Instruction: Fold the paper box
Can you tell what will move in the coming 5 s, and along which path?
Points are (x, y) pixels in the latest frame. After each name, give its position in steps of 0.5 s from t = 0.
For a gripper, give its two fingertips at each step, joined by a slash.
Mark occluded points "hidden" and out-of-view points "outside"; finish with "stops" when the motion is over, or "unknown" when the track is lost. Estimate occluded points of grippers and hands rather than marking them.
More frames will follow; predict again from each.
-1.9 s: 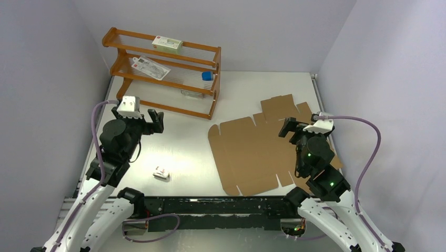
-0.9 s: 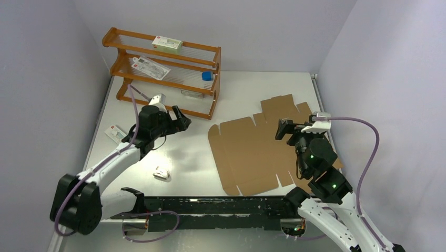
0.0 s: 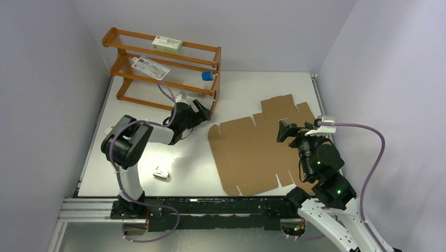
brown cardboard box blank: (268, 148) (268, 148) (268, 148) (268, 148) (268, 148) (268, 148) (270, 148) (268, 148) (258, 143) (247, 141) (241, 145)
wooden shelf rack: (165, 72) (167, 66) (168, 63) stops
white and pale green carton: (167, 45) (171, 37) (172, 33) stops
small blue block: (207, 76) (210, 64) (211, 58) stops
small narrow white box: (192, 93) (196, 82) (197, 76) stops
robot's left gripper: (199, 119)/(212, 112) (204, 105)/(217, 99) (204, 99)/(217, 94) (203, 100)/(217, 99) (210, 109)/(222, 114) (221, 119)/(227, 123) (225, 124)/(227, 125) (225, 128)/(225, 128) (211, 124)/(211, 124) (200, 133)/(200, 133) (189, 146)/(190, 146)
robot's right gripper: (282, 120)/(306, 121) (282, 120)/(307, 121) (280, 119)/(305, 121) (278, 120)/(303, 121) (277, 120)/(301, 120) (275, 120)/(299, 120) (273, 120)/(297, 120) (274, 121)/(298, 120) (269, 121)/(292, 119) (260, 122)/(282, 120) (251, 123)/(272, 121)

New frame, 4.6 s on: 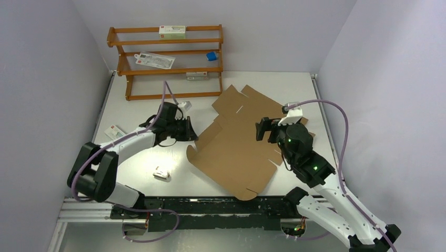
brown cardboard box blank: (245, 141) (239, 147) (239, 147) (239, 147) (240, 148) (234, 150) (225, 156) (220, 160) stops
robot's left gripper: (197, 138)/(197, 138) (185, 146)/(189, 146) (186, 122)/(200, 122) (202, 109)/(213, 111) (212, 105)/(216, 106) (209, 108)/(209, 108) (192, 112)/(192, 112) (179, 122)/(179, 122) (169, 121)/(174, 121) (177, 119)/(187, 118) (179, 124)/(191, 124)
robot's right gripper: (257, 122)/(279, 120) (250, 123)/(271, 121) (249, 124)/(270, 122) (250, 125)/(270, 122) (250, 125)/(271, 122) (249, 125)/(270, 122) (245, 123)/(265, 119) (240, 116)/(260, 112) (245, 105)/(264, 104) (233, 103)/(247, 98) (227, 110)/(238, 105)

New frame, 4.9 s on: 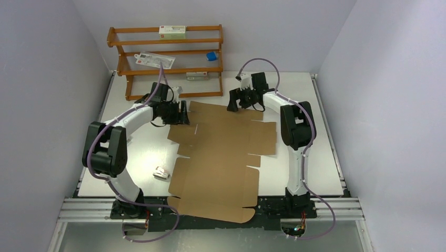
brown cardboard box blank: (219, 160) (219, 160) (217, 166) (215, 168) (214, 170) (212, 171) (212, 171) (212, 167) (214, 164) (217, 162) (217, 162)
robot's left gripper: (179, 124)/(190, 124) (185, 128)/(196, 130) (186, 131)/(197, 133) (187, 132)/(198, 134) (187, 132)/(198, 134) (187, 132)/(198, 134) (187, 132)/(198, 134) (186, 128)/(197, 130) (175, 109)/(187, 109) (180, 99)/(191, 101) (190, 102)/(200, 107)
robot's right gripper: (227, 109)/(239, 104) (225, 111)/(233, 106) (227, 114)/(231, 111) (229, 115)/(230, 113) (227, 115)/(229, 113) (227, 119)/(228, 117) (225, 121)/(226, 119) (223, 116)/(223, 116) (224, 112)/(224, 112) stops

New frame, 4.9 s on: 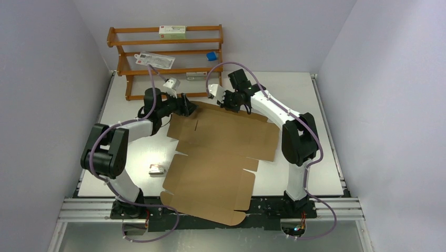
brown cardboard box blank: (217, 162) (217, 162) (217, 161) (217, 161) (217, 161) (217, 160) (218, 158) (220, 157) (223, 156) (224, 152) (225, 146)
robot's left gripper: (189, 102)/(199, 106) (193, 107)/(202, 113) (189, 95)/(199, 103) (194, 104)/(201, 111) (200, 110)/(203, 113) (189, 111)/(201, 114) (177, 130)/(191, 130) (179, 140)/(189, 140) (186, 141)/(190, 141) (193, 139)/(197, 139) (187, 124)/(196, 127)
robot's right gripper: (226, 109)/(226, 109) (225, 110)/(225, 110) (225, 110)/(225, 109) (225, 108)/(225, 108) (224, 108)/(224, 108) (223, 108)/(223, 108) (225, 107)/(225, 106) (226, 105)/(226, 105) (226, 105)/(226, 105) (224, 105)/(224, 104) (228, 99)/(228, 99)

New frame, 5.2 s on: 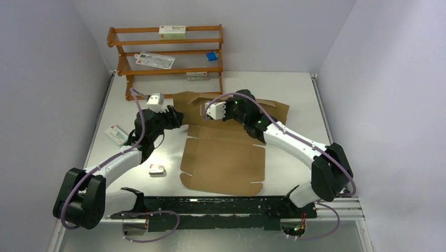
brown cardboard box blank: (227, 143) (230, 144) (231, 144) (231, 143) (230, 142) (229, 142) (229, 147) (227, 152) (225, 157) stops
robot's left gripper: (173, 113)/(184, 113) (163, 103)/(177, 105) (172, 100)/(182, 104) (179, 102)/(181, 103) (181, 107)/(181, 107) (188, 110)/(189, 110) (191, 114)/(191, 114) (188, 120)/(189, 121) stops
robot's right gripper: (228, 98)/(228, 98) (233, 102)/(233, 102) (232, 101)/(232, 101) (231, 101)/(231, 101) (230, 99)/(230, 99) (229, 100)/(229, 100) (229, 105)/(229, 105) (226, 114)/(226, 111) (220, 121)/(226, 106) (223, 103)/(239, 90) (223, 114)/(237, 103)

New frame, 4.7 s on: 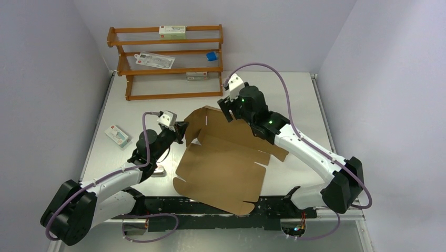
brown cardboard box blank: (226, 159) (226, 160) (226, 160) (227, 161) (228, 161) (229, 158) (232, 151) (233, 151) (233, 151) (233, 151) (228, 153)
robot's left gripper: (188, 122)/(188, 122) (190, 123)/(191, 123) (195, 125)/(196, 126) (200, 128)/(201, 129) (205, 131)/(206, 132) (204, 134)/(206, 135) (203, 133)/(206, 135) (202, 106)/(213, 112) (207, 100)/(216, 105) (213, 106)/(216, 108) (210, 108)/(211, 108)
robot's right gripper: (225, 107)/(240, 97) (223, 117)/(237, 107) (223, 119)/(236, 108) (222, 120)/(235, 107) (221, 123)/(233, 109) (223, 128)/(235, 113) (233, 123)/(248, 108) (244, 115)/(261, 106) (244, 113)/(261, 104) (244, 112)/(260, 103) (242, 104)/(257, 94)

